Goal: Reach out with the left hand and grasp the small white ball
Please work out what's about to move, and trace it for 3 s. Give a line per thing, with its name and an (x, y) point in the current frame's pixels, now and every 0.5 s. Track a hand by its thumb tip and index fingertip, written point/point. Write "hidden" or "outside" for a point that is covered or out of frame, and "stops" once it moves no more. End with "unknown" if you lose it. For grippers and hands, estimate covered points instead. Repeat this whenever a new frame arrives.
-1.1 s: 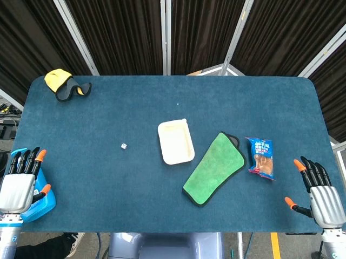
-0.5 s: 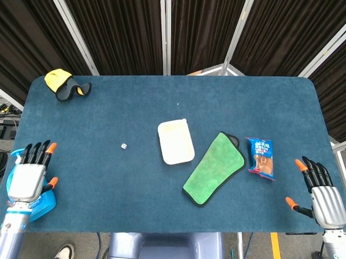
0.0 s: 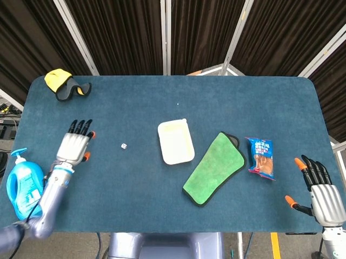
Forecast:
small white die: (124, 146) (124, 146) (124, 146) (125, 146) (130, 146) (142, 138) (156, 125)
left robot hand: (88, 154)/(94, 135) (112, 151)/(118, 137) (121, 151)/(125, 141) (125, 149)/(128, 142) (129, 150)/(133, 141) (124, 154)/(131, 137) (114, 158)/(122, 133)
right robot hand: (287, 197)/(296, 159) (290, 194)/(301, 157) (291, 195)/(302, 157) (291, 194)/(303, 157) (291, 195)/(303, 158) (290, 197)/(301, 160) (290, 198)/(301, 160)

